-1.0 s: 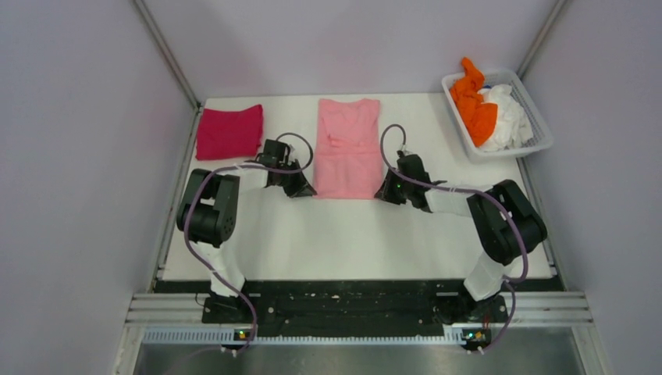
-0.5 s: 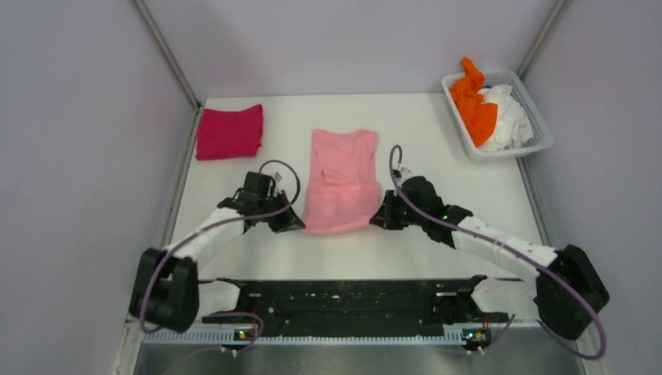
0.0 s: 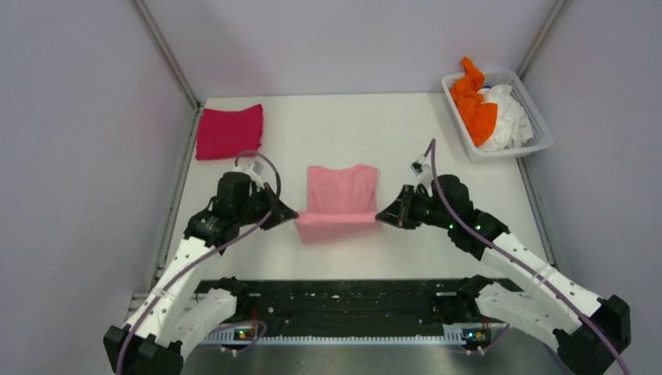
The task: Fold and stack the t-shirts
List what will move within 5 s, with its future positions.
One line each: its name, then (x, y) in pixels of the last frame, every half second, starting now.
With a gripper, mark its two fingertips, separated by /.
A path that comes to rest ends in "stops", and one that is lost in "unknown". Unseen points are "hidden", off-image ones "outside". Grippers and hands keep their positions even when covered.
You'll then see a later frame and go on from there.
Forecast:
pink t-shirt: (340, 204) (344, 194) (342, 188) (343, 189) (342, 186) (307, 161) (261, 127) (237, 111) (228, 120) (221, 131) (221, 131)
robot's left gripper: (296, 214)/(296, 214) (302, 163)/(302, 163) (304, 153)/(313, 148) (295, 185)/(317, 173) (322, 184)/(323, 183) (281, 140)/(281, 140) (245, 109)/(245, 109) (231, 88)/(231, 88) (216, 104)/(217, 104) (195, 116)/(221, 115) (222, 123)/(249, 111)
robot's right gripper: (377, 216)/(377, 216) (384, 172)/(384, 172) (372, 154)/(387, 162) (390, 164)/(413, 173) (426, 169)/(453, 180) (435, 173)/(464, 184) stops

